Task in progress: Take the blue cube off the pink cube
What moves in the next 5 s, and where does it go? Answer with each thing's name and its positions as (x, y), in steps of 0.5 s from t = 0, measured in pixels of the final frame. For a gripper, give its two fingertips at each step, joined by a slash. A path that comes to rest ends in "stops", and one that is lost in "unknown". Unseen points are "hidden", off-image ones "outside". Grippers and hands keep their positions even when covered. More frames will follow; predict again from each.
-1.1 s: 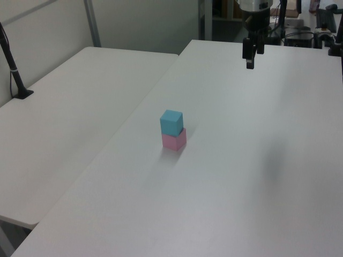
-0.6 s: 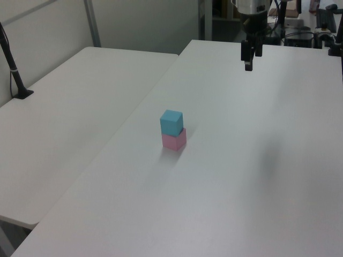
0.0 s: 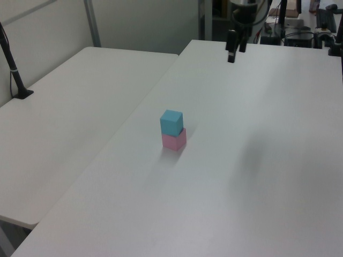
blue cube: (171, 123) (171, 123) (171, 123) (172, 123) (172, 122) (174, 97) (219, 65) (262, 56) (280, 61) (282, 66) (282, 70)
gripper: (242, 52)/(232, 62) (201, 68)/(190, 76) (185, 87)/(174, 98) (177, 104)/(167, 118) (173, 112)/(165, 124) (170, 93)/(164, 101) (218, 53)/(214, 61) (263, 51)/(261, 58) (276, 57)/(276, 64) (278, 64)/(279, 71) (277, 60)/(277, 72)

